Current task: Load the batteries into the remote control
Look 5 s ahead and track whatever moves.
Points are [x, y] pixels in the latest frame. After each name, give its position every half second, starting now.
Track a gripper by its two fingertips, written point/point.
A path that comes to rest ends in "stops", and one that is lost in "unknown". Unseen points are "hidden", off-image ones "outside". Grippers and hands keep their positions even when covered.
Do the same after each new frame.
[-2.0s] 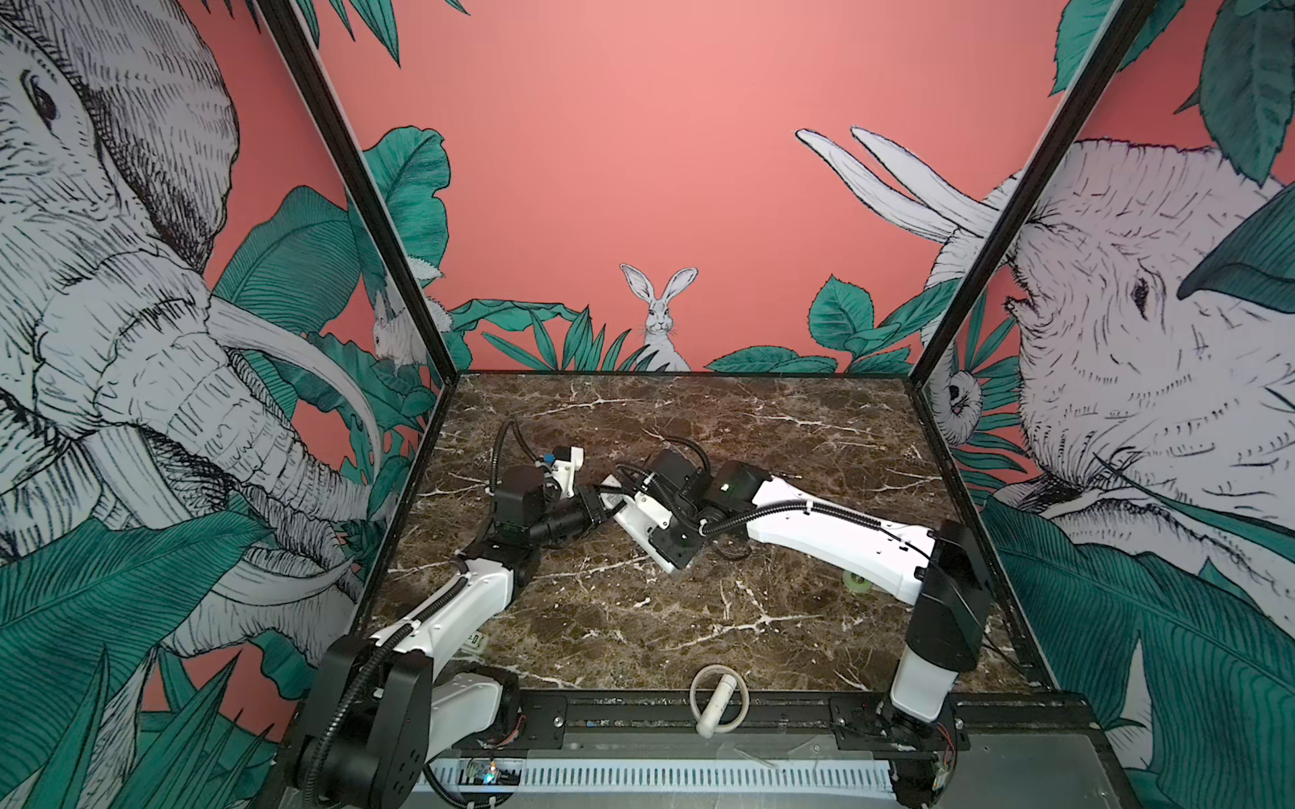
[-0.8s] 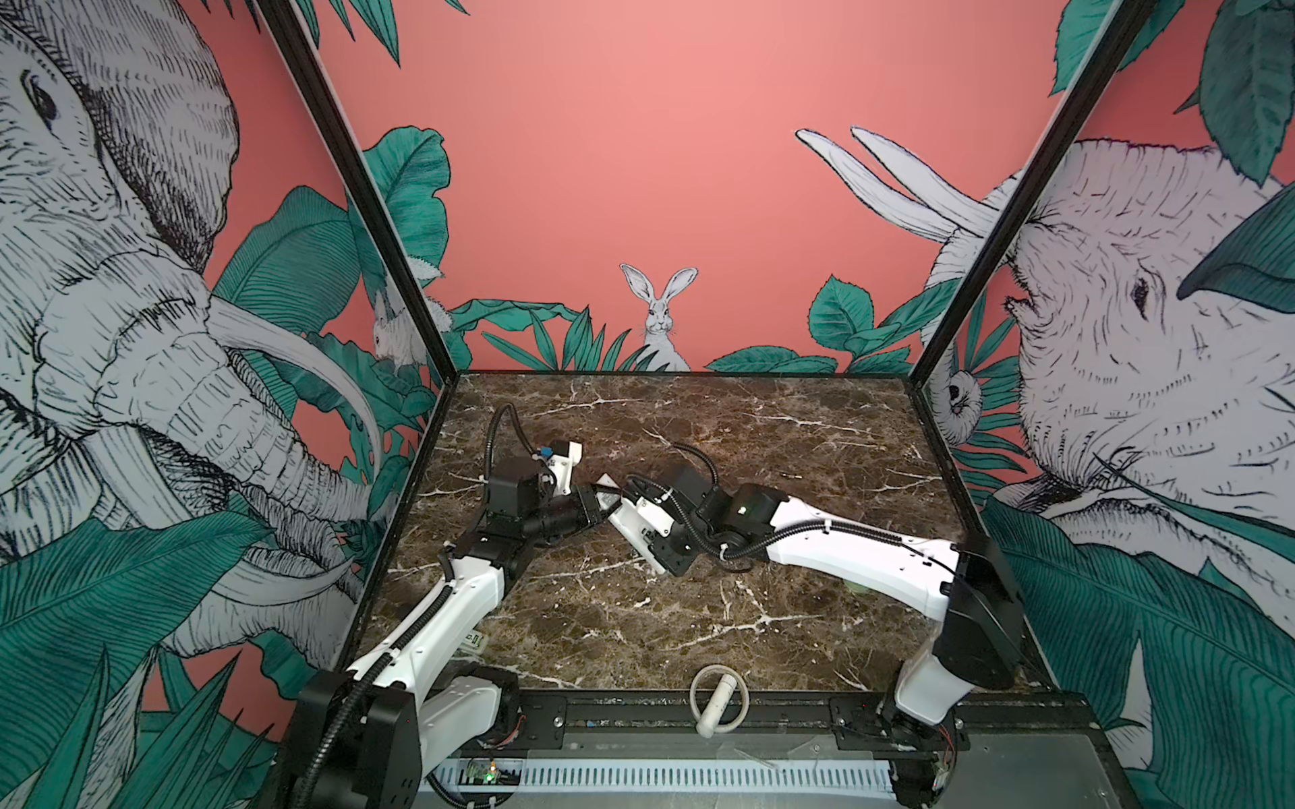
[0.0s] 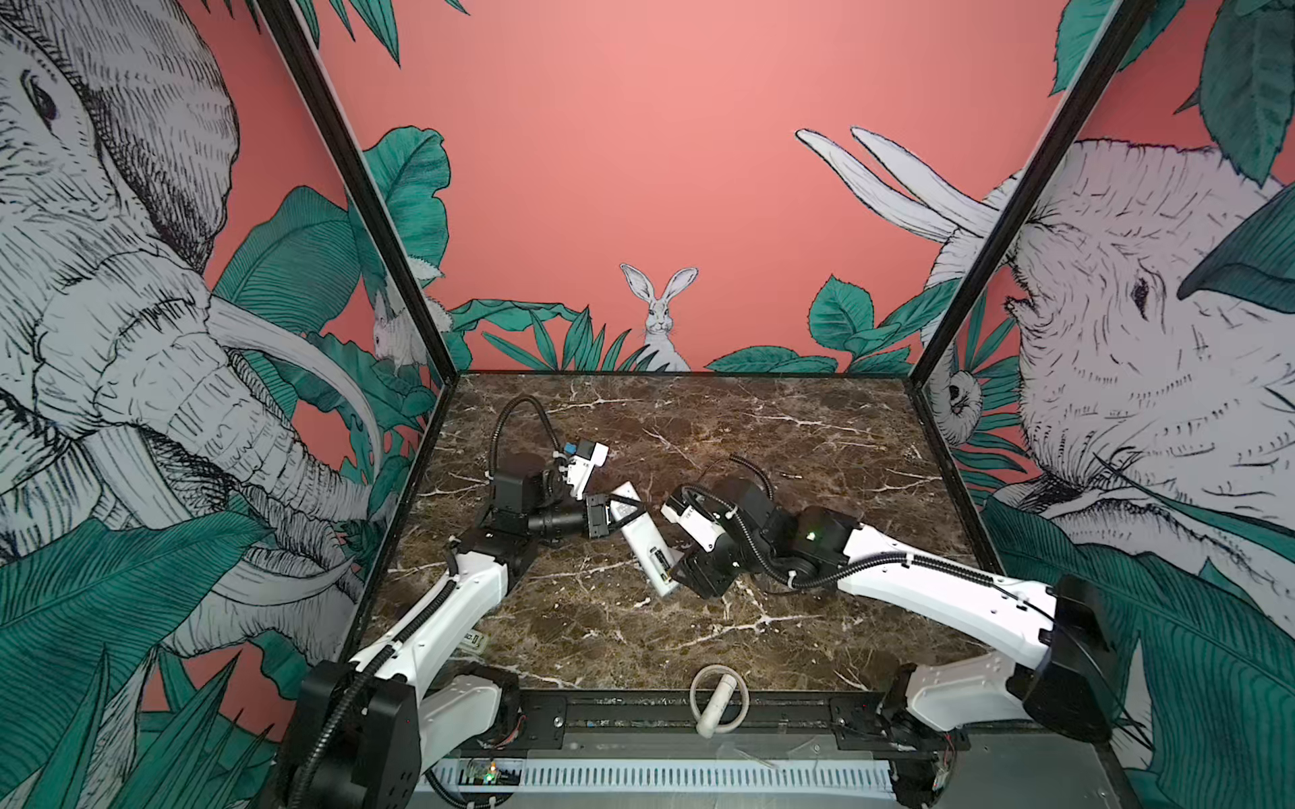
white remote control: [645, 538] [645, 537] [645, 537] [633, 542] [618, 556] [620, 575] [621, 587] stops
small dark battery: [660, 562] [660, 561] [658, 561] [644, 568] [627, 584] [626, 601] [625, 612] stops
robot's left gripper: [642, 509]/[645, 509] [645, 506]/[647, 507] [644, 508]/[647, 509] [630, 504]/[635, 505] [614, 523]/[621, 524] [628, 547]/[635, 550] [634, 558]/[640, 563] stops
robot's right gripper: [672, 576]/[693, 550] [665, 570]/[678, 555] [664, 569]/[673, 559] [667, 556]/[695, 531] [735, 484]/[779, 486] [756, 453]/[792, 473] [780, 463]/[803, 491] [782, 464]/[796, 487] [787, 468]/[797, 486] [793, 471]/[797, 479] [790, 485]/[793, 487]

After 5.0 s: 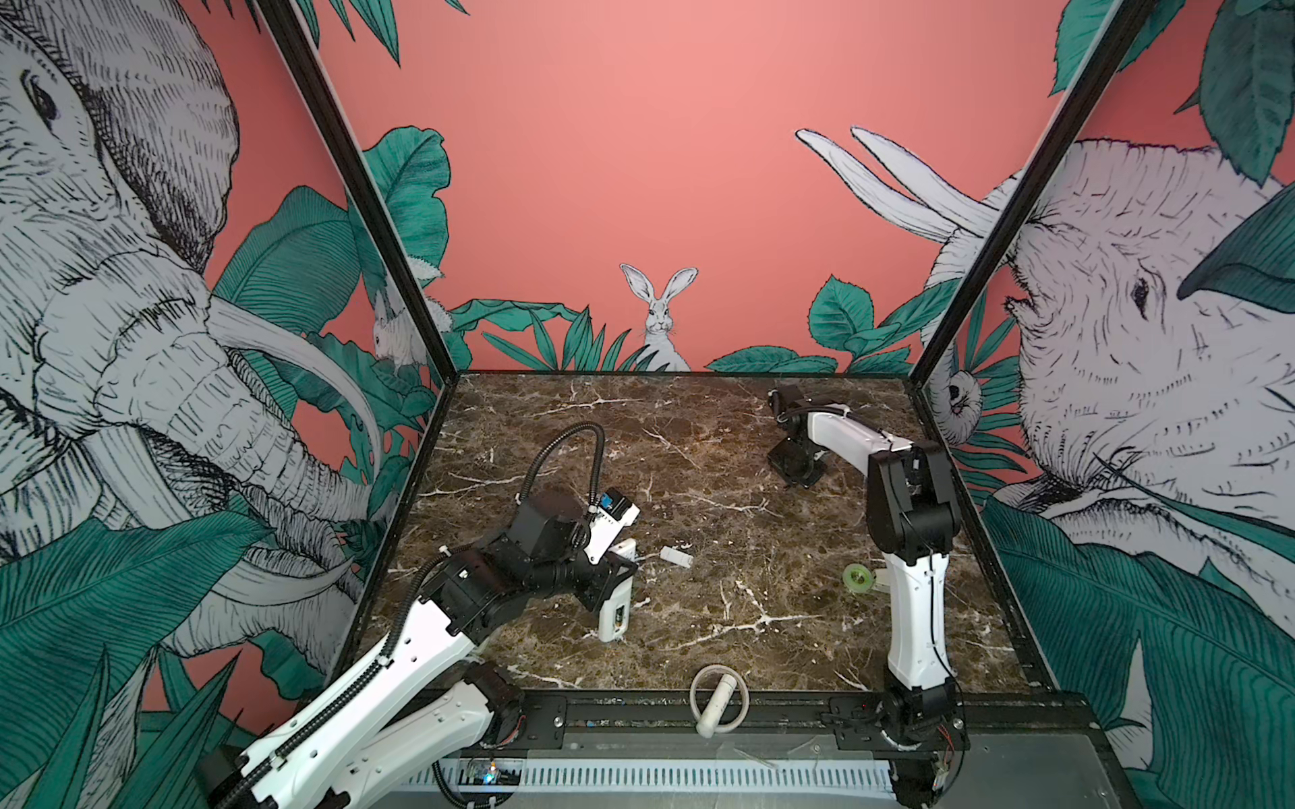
white remote control: [617, 591] [615, 580] [627, 557] [633, 544] [636, 538] [647, 531] [656, 519] [656, 509] [653, 503] [652, 508] [647, 515]
small dark battery: [617, 617] [617, 607] [631, 583] [637, 572] [640, 565] [656, 557] [672, 544] [675, 534] [673, 529] [671, 533] [665, 539]
robot's left gripper: [630, 562]/[637, 568] [626, 551]/[632, 556] [638, 525]/[644, 530] [641, 515]/[648, 519] [644, 509]/[650, 513] [653, 500]/[660, 503] [653, 489]/[657, 488] [646, 474]/[647, 471] [648, 470]/[649, 467] [647, 473]/[648, 469] [641, 484]/[644, 482]
robot's right gripper: [790, 485]/[793, 487] [753, 526]/[756, 527] [763, 553]/[769, 552] [762, 553]/[772, 550] [758, 545]/[762, 544] [731, 526]/[735, 525] [699, 507]/[702, 505] [669, 509]/[672, 507] [660, 513]/[662, 510] [657, 521]/[666, 511] [660, 522]/[675, 505]

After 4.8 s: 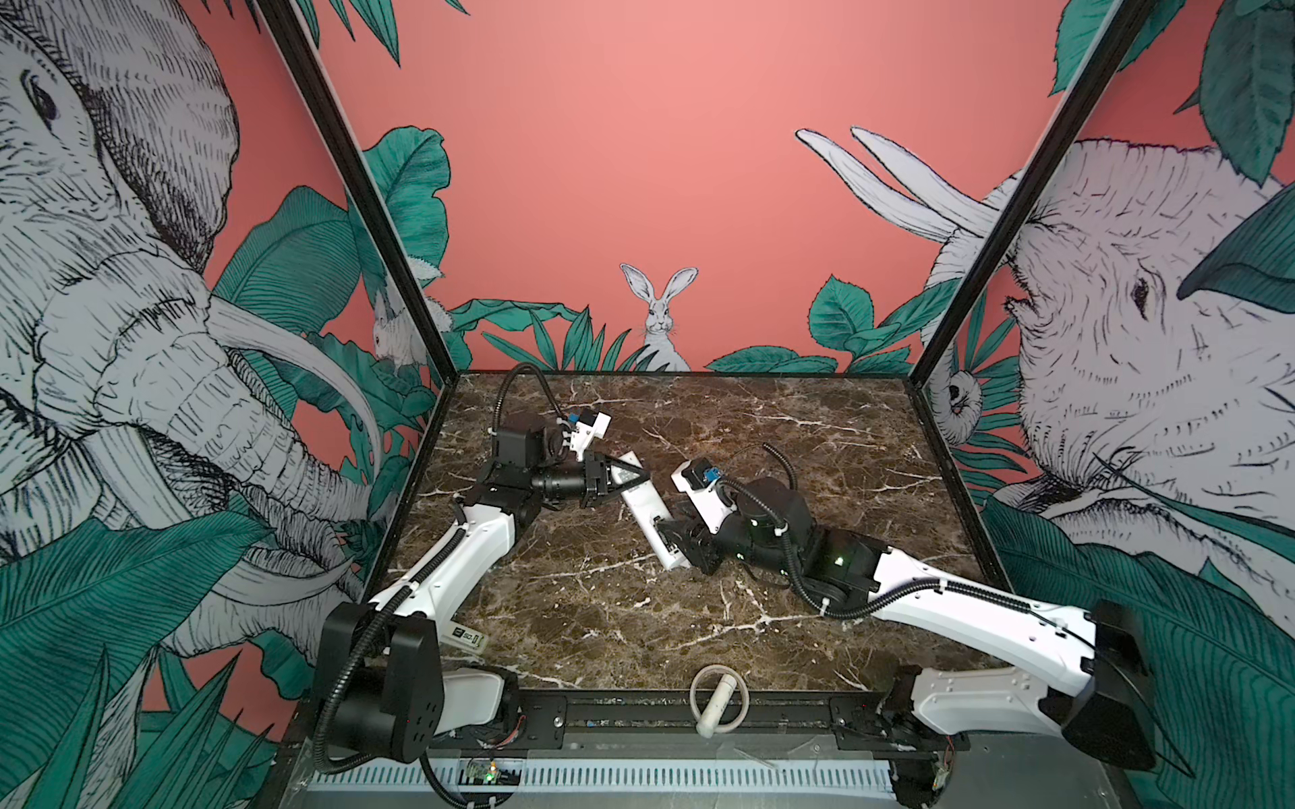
white remote control: [652, 512] [641, 520] [639, 524] [639, 522] [636, 519] [632, 516] stops
small dark battery: [670, 536] [658, 544] [656, 548] [654, 546] [651, 544] [648, 540] stops
robot's right gripper: [658, 527]/[674, 508] [657, 527]/[669, 514] [647, 537]/[656, 528] [645, 540]/[652, 532] [644, 538]/[646, 536] [641, 536]/[644, 533] [640, 534]/[642, 533] [638, 534]/[639, 533] [641, 535]/[645, 531] [638, 537]/[647, 527] [638, 527]/[647, 518]

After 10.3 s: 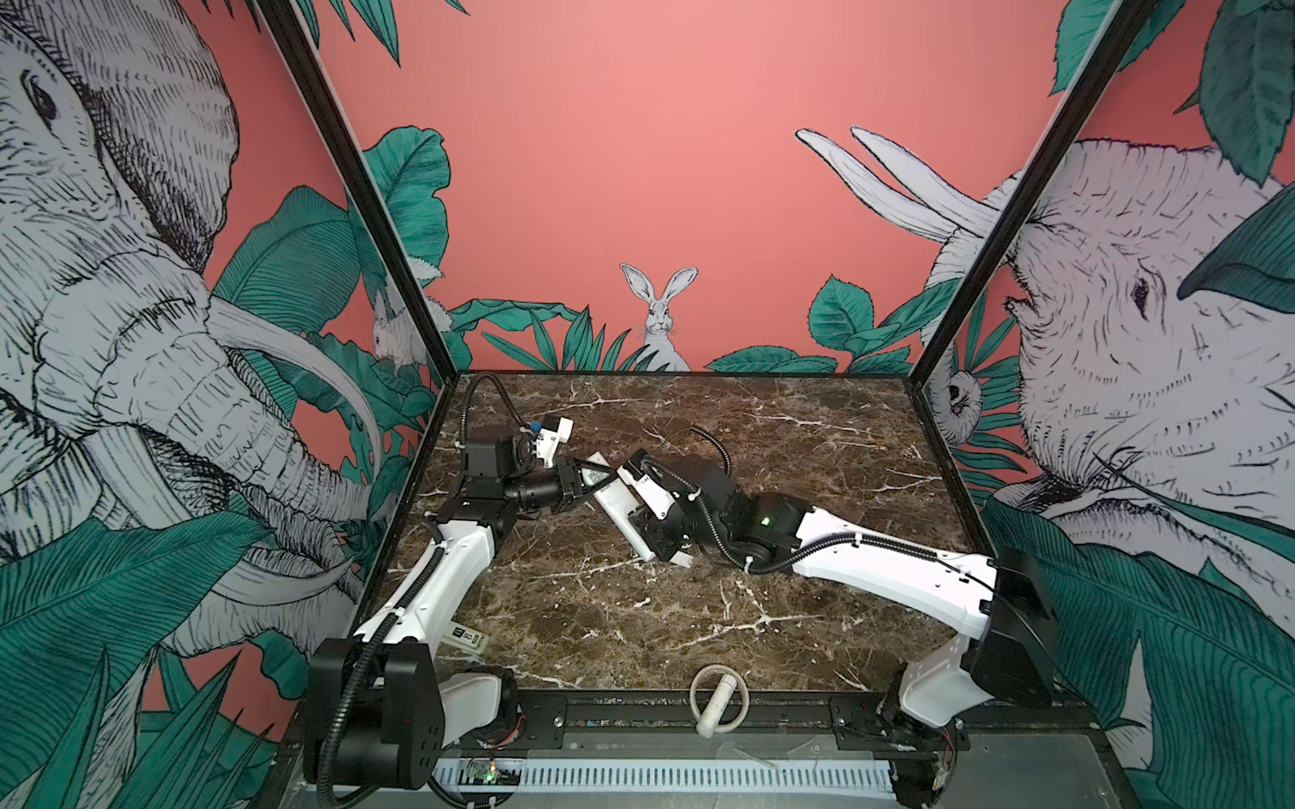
robot's right gripper: [630, 519]/[637, 512] [631, 517]/[634, 514] [629, 515]/[631, 513] [624, 515]/[625, 514] [624, 519]/[626, 518] [636, 525]/[638, 522] [645, 527]/[661, 514] [642, 503]/[663, 494] [627, 498]/[643, 494] stops

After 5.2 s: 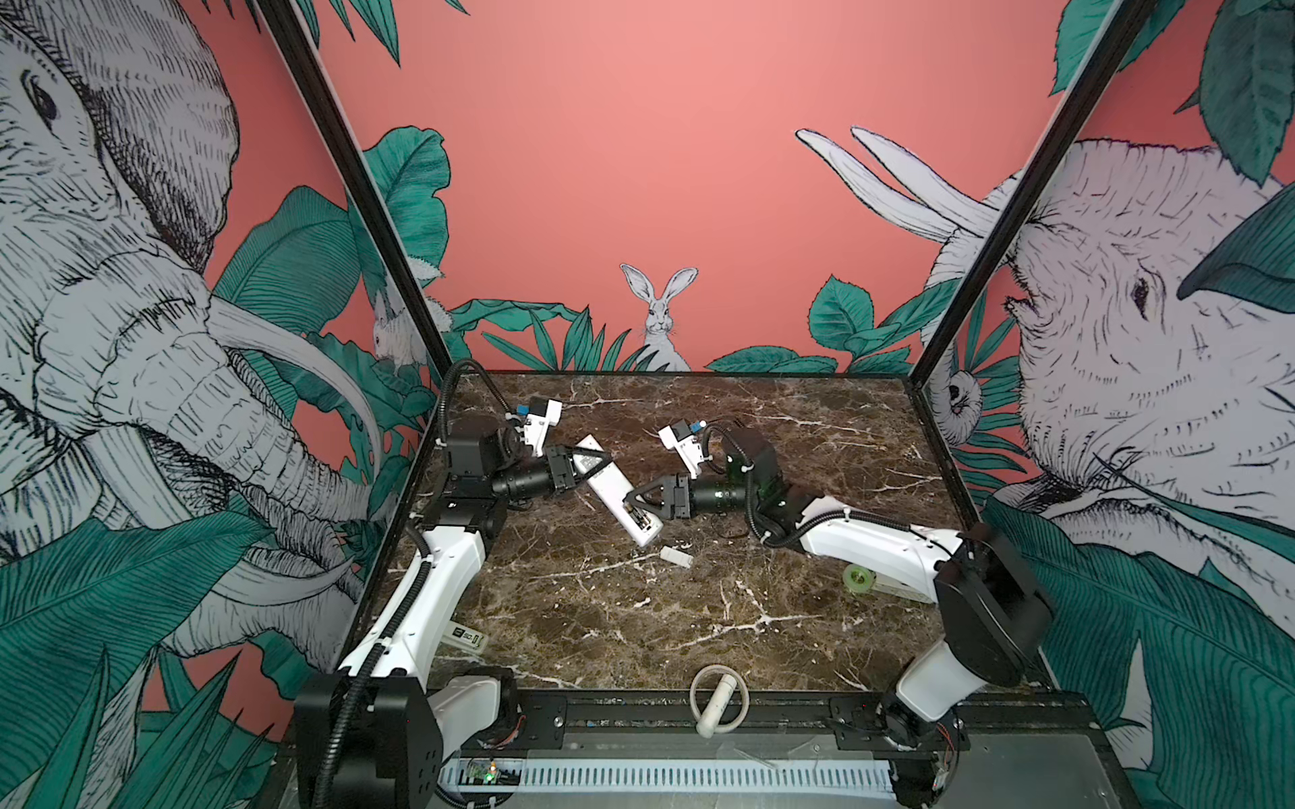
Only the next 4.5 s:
robot's right gripper: [626, 501]/[636, 499] [623, 496]/[635, 497] [620, 490]/[631, 494] [617, 484]/[629, 488] [618, 471]/[630, 475] [621, 491]/[632, 495] [620, 500]/[630, 504] [625, 505]/[631, 506] [629, 507]/[634, 505] [643, 531]/[659, 525]

